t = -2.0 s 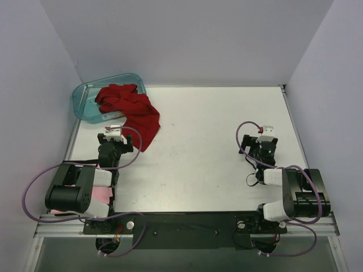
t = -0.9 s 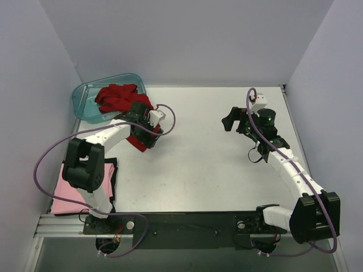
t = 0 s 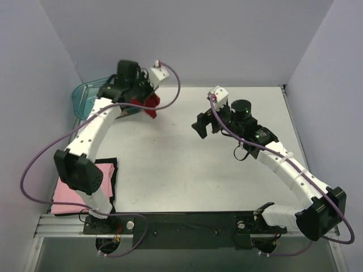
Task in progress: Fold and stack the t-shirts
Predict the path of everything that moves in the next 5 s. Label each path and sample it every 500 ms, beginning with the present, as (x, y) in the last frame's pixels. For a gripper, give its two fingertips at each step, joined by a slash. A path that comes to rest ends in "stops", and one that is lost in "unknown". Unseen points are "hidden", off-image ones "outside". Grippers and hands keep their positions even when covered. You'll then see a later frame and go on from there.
red t-shirt: (132, 97) (157, 68) (174, 111) (178, 117) (163, 97) (188, 134) (191, 135) (191, 135) (206, 116) (199, 154) (196, 173)
robot's left gripper: (152, 94)/(152, 94) outside (184, 59)/(184, 59) (164, 23)/(164, 23) (178, 22)/(178, 22) (219, 130)/(219, 147) (167, 140)/(167, 153) (168, 139)/(168, 139) (164, 114)/(164, 114) (162, 135)/(162, 142) (169, 126)/(171, 130)
robot's right gripper: (193, 125)/(209, 111) (187, 98)/(206, 77) (212, 121)/(231, 107) (204, 136)/(220, 128) (223, 114)/(240, 114) (245, 136)/(263, 144) (231, 153)/(246, 157) (235, 154)/(237, 154) (264, 95)/(266, 95) (253, 111)/(255, 111) (240, 135)/(241, 136)

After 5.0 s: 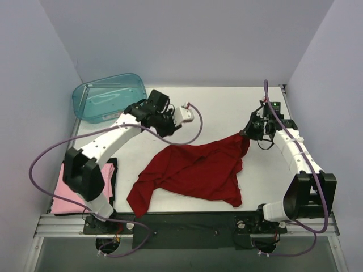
red t-shirt: (196, 173) (196, 173) (196, 173) (199, 168) (205, 158) (218, 109) (203, 136) (201, 143) stops
robot's left gripper: (171, 131)/(172, 135) (157, 163)/(159, 171) (163, 167)/(164, 176) (162, 170)/(163, 175) (156, 121)/(156, 121) (136, 75)/(136, 75) (138, 112)/(138, 112) (141, 122)/(143, 124) (150, 166)/(150, 171) (147, 163)/(147, 167) (148, 162)/(148, 162)
robot's right gripper: (240, 134)/(242, 135) (240, 137)/(242, 138) (243, 136)/(245, 137) (244, 136)/(246, 137) (267, 123)/(268, 124) (299, 90)/(301, 91) (271, 113)/(273, 114) (242, 137)/(244, 138) stops

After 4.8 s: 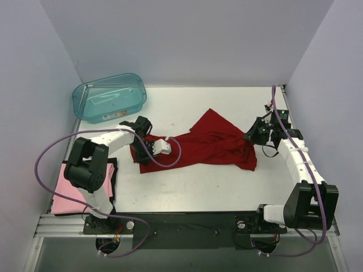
red t-shirt: (201, 146) (201, 146) (202, 146) (202, 146) (203, 146) (208, 143) (213, 139) (215, 127) (207, 82) (226, 80) (215, 50)
robot's left gripper: (147, 165)/(147, 165) (147, 156)/(148, 159) (141, 161)/(147, 161) (141, 166)/(146, 166) (144, 164)/(148, 164) (149, 159)/(153, 160) (148, 159)/(150, 159) (140, 99)/(140, 99) (121, 41)/(121, 41) (148, 31)/(148, 31) (136, 20)/(136, 20)
robot's right gripper: (243, 137)/(244, 138) (246, 135)/(247, 136) (246, 136)/(248, 137) (247, 136)/(249, 137) (249, 136)/(250, 137) (248, 136)/(250, 137) (249, 136)/(251, 137) (284, 91)/(286, 93) (315, 51)/(317, 52) (301, 14)/(302, 15) (319, 39)/(320, 40)

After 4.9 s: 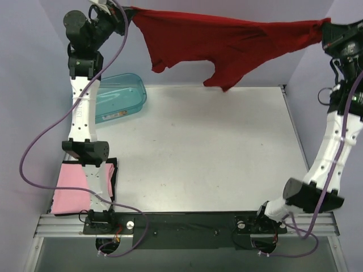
red t-shirt: (216, 40) (211, 113) (207, 132) (206, 131) (205, 131) (205, 131) (206, 127) (201, 105) (201, 99) (205, 105) (210, 98)
robot's left gripper: (135, 10)/(135, 10) (153, 131)/(153, 131) (144, 142)/(144, 142) (143, 130)/(144, 137) (153, 141)/(151, 148) (150, 148)/(149, 153) (150, 150)/(150, 150) (131, 75)/(131, 75) (108, 55)/(108, 55) (114, 44)/(114, 44) (131, 5)/(131, 5)
robot's right gripper: (324, 23)/(326, 24) (247, 159)/(249, 160) (253, 158)/(254, 159) (249, 158)/(250, 160) (248, 159)/(250, 160) (249, 158)/(250, 159) (251, 156)/(252, 158) (301, 92)/(304, 93) (315, 91)/(318, 92) (303, 78)/(306, 79) (320, 18)/(321, 20)

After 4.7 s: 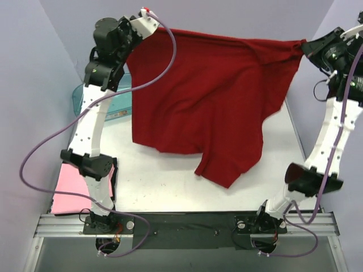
red t-shirt: (210, 95) (210, 101) (207, 112) (194, 160) (194, 157) (194, 154) (194, 153) (196, 139) (209, 70) (216, 105) (196, 140)
robot's left gripper: (129, 24)/(129, 24) (128, 3)/(128, 3) (145, 144)/(145, 144) (135, 178)/(135, 178) (133, 166)/(133, 166) (134, 161)/(134, 161) (136, 153)/(136, 153) (130, 136)/(130, 136) (122, 21)/(122, 21) (128, 92)/(128, 92) (126, 154)/(126, 154)
robot's right gripper: (303, 44)/(305, 45) (342, 15)/(343, 16) (252, 164)/(253, 166) (244, 192)/(245, 194) (242, 179)/(243, 180) (240, 161)/(242, 162) (241, 161)/(243, 162) (247, 147)/(248, 148) (300, 44)/(301, 46) (273, 123)/(274, 124) (249, 167)/(251, 169)

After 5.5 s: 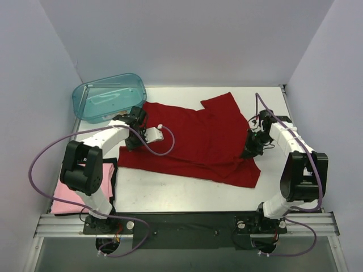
red t-shirt: (196, 141) (197, 140) (197, 140) (197, 140) (196, 141) (195, 142) (193, 144) (193, 149) (193, 152) stops
robot's left gripper: (133, 148)/(133, 148) (138, 142)/(138, 142) (137, 118)/(140, 126) (134, 155)/(133, 164) (135, 160)/(135, 160) (132, 170)/(132, 170) (131, 170)/(131, 170) (135, 177)/(135, 177) (139, 158)/(137, 172) (213, 167)/(209, 174) (232, 178)/(228, 186)
robot's right gripper: (240, 157)/(242, 158) (250, 157)/(252, 158) (254, 152)/(268, 162) (249, 182)/(259, 194) (258, 187)/(259, 189) (256, 174)/(263, 187) (249, 184)/(250, 187) (263, 184)/(264, 186) (274, 164)/(280, 173) (256, 161)/(261, 170) (249, 163)/(252, 171)

